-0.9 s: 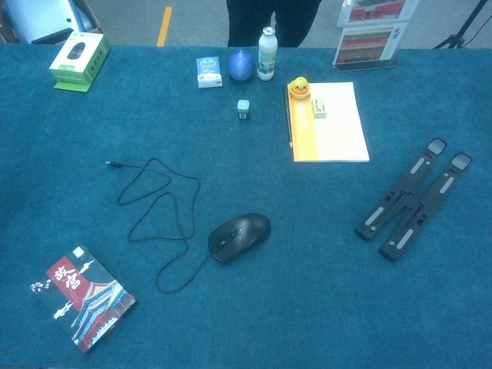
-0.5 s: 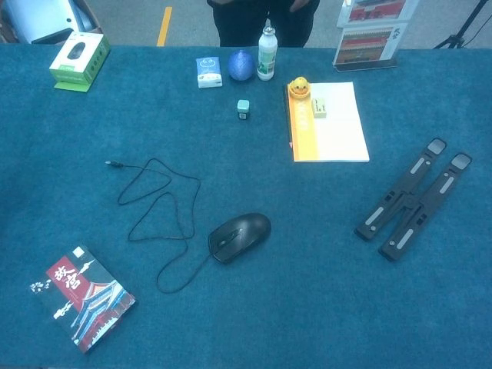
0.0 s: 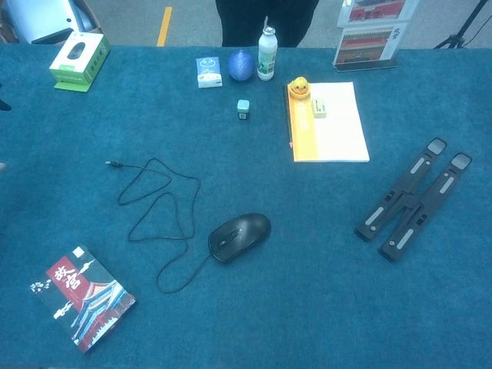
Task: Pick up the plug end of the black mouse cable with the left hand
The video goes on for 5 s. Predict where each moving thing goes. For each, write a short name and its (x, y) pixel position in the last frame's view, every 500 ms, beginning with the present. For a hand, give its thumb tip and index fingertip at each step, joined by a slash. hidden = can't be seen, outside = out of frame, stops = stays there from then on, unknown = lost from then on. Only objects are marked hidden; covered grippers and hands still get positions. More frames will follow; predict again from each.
black mouse cable with USB plug: (163, 209) (163, 209) (163, 209) (163, 209) (163, 209) (163, 209) (163, 209) (163, 209) (163, 209) (164, 208) (163, 199)
left robot hand: (5, 165)/(11, 109) (51, 167)/(64, 115) (92, 169)/(106, 126) (111, 173)/(124, 142) (110, 168)/(121, 149) (109, 167)/(119, 154) (110, 168)/(119, 158) (111, 168)/(115, 162) (111, 168)/(115, 163) (110, 162)/(110, 158) (101, 138)/(100, 134)

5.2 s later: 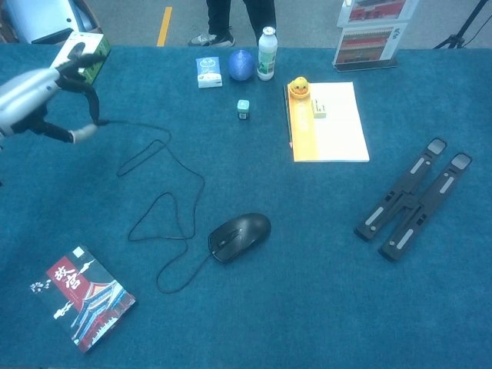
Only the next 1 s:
black mouse cable with USB plug: (162, 194) (151, 158) (113, 145)
left robot hand: (97, 126)/(96, 122) (67, 64)/(65, 58) outside

